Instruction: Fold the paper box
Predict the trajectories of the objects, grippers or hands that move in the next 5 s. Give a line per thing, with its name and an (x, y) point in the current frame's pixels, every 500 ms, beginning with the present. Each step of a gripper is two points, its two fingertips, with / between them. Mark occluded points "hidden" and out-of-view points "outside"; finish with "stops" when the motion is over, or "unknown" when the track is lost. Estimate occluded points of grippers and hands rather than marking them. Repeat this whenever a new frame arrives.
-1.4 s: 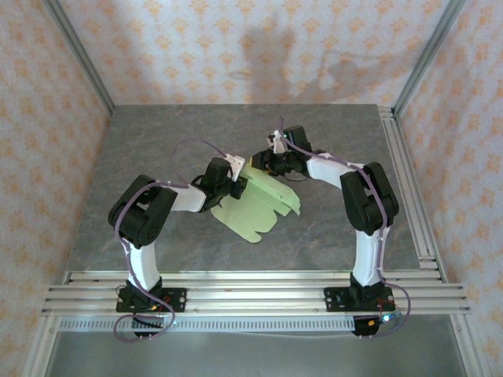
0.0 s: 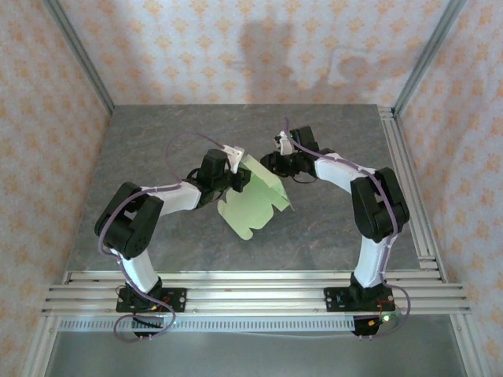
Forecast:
light green paper box: (254, 196) (256, 187) (258, 179) (260, 169) (264, 157) (265, 157) (266, 161) stops
robot's left gripper: (250, 172)/(251, 172) (249, 170)/(250, 171) (247, 169)/(247, 169) (242, 159)/(242, 159) (248, 150)/(249, 150) (248, 150)/(249, 149) (246, 153)/(246, 153) (245, 153)/(245, 153) stops
robot's right gripper: (258, 168)/(264, 170) (259, 165)/(266, 167) (277, 148)/(286, 152) (314, 151)/(322, 159) (292, 147)/(298, 153) (282, 147)/(285, 151) (287, 154)/(287, 154) (284, 149)/(287, 154) (284, 154)/(284, 154) (281, 156)/(281, 156) (281, 154)/(285, 159)

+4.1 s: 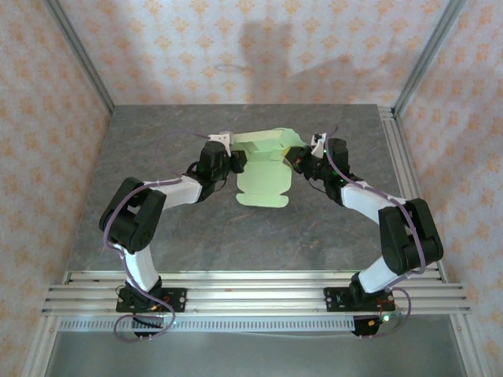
light green paper box: (265, 163) (263, 163) (264, 161) (256, 157) (252, 159) (251, 160) (251, 158) (251, 159) (256, 162) (263, 166) (264, 165)
robot's left gripper: (244, 153)/(244, 153) (242, 153)/(243, 153) (240, 153)/(241, 153) (225, 150)/(226, 150) (224, 153)/(224, 153) (223, 154)/(224, 154) (222, 152)/(223, 152) (222, 152)/(223, 152) (227, 156)/(228, 156) (242, 158)/(242, 158) (244, 152)/(244, 152)
robot's right gripper: (284, 154)/(284, 154) (281, 156)/(282, 156) (282, 152)/(288, 160) (284, 138)/(296, 144) (249, 119)/(264, 122) (247, 127)/(258, 130) (251, 127)/(253, 127) (248, 127)/(256, 130) (271, 125)/(286, 128) (307, 130)/(317, 134) (281, 144)/(289, 144)

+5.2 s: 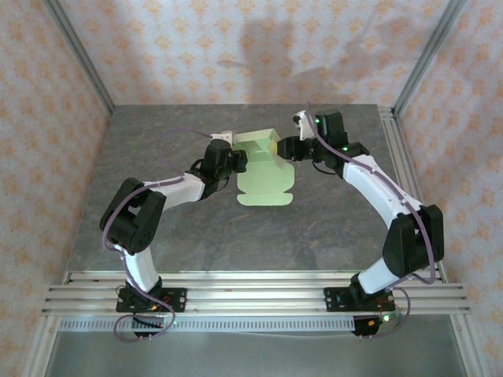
robot's right gripper: (276, 147)/(284, 146) (273, 148)/(279, 145) (273, 143)/(277, 141) (275, 138)/(275, 138) (271, 139)/(279, 135) (274, 138)/(287, 132) (269, 137)/(280, 132) (272, 136)/(278, 132) (277, 142)/(294, 134) (284, 142)/(298, 135) (270, 148)/(280, 140)

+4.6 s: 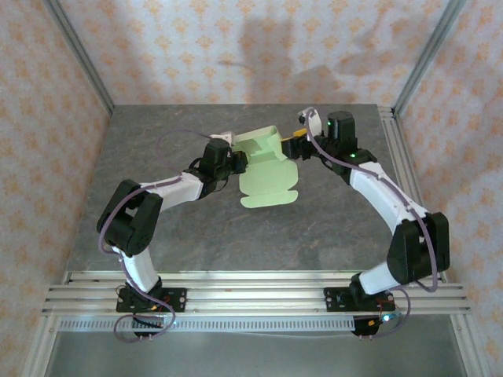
light green paper box: (266, 165) (266, 164) (266, 163) (265, 162) (265, 162) (266, 161) (266, 163) (266, 165) (268, 166) (267, 167) (255, 174)
robot's right gripper: (281, 142)/(294, 135) (271, 147)/(279, 141) (272, 143)/(279, 138) (273, 136)/(277, 133) (273, 134)/(277, 132) (274, 131)/(275, 130) (267, 137)/(277, 132) (269, 146)/(292, 133) (278, 156)/(293, 144) (280, 154)/(287, 147) (276, 156)/(290, 143)

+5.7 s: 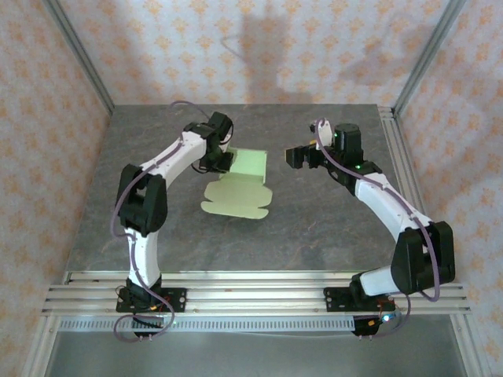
light green paper box: (240, 184) (228, 191) (219, 196) (219, 196) (219, 196) (222, 194) (233, 186) (248, 177) (254, 177) stops
robot's left gripper: (221, 170)/(222, 170) (204, 184)/(204, 184) (195, 179)/(210, 190) (174, 149)/(204, 151) (123, 203)/(147, 183) (168, 227)/(188, 209) (188, 197)/(208, 184) (226, 171)/(248, 163) (188, 174)/(211, 161) (186, 182)/(210, 170) (186, 183)/(210, 171)
robot's right gripper: (287, 151)/(310, 144) (284, 154)/(306, 147) (275, 169)/(296, 158) (250, 176)/(270, 163) (240, 178)/(260, 165) (240, 176)/(261, 163) (256, 169)/(279, 160) (281, 170)/(300, 163) (278, 171)/(286, 166) (274, 180)/(277, 179) (276, 179)/(277, 179)

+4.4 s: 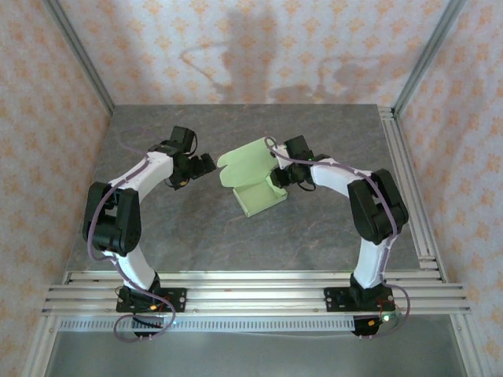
light green paper box: (254, 177) (255, 177) (258, 172) (264, 159) (270, 147) (268, 150) (272, 158) (279, 169) (284, 172) stops
robot's left gripper: (186, 181)/(209, 169) (186, 182)/(210, 171) (192, 187)/(213, 173) (248, 173)/(261, 164) (256, 169)/(267, 160) (250, 172)/(264, 160) (217, 180)/(231, 165) (204, 174)/(222, 160) (200, 169)/(220, 157) (205, 146)/(228, 140) (236, 129)/(251, 140)
robot's right gripper: (274, 179)/(277, 178) (276, 179)/(277, 179) (281, 171)/(281, 171) (275, 154)/(276, 154) (275, 150)/(276, 150) (276, 152)/(278, 152) (288, 163)/(289, 163) (301, 186)/(302, 186) (297, 182)/(312, 182) (303, 165)/(326, 164) (307, 159)/(328, 159)

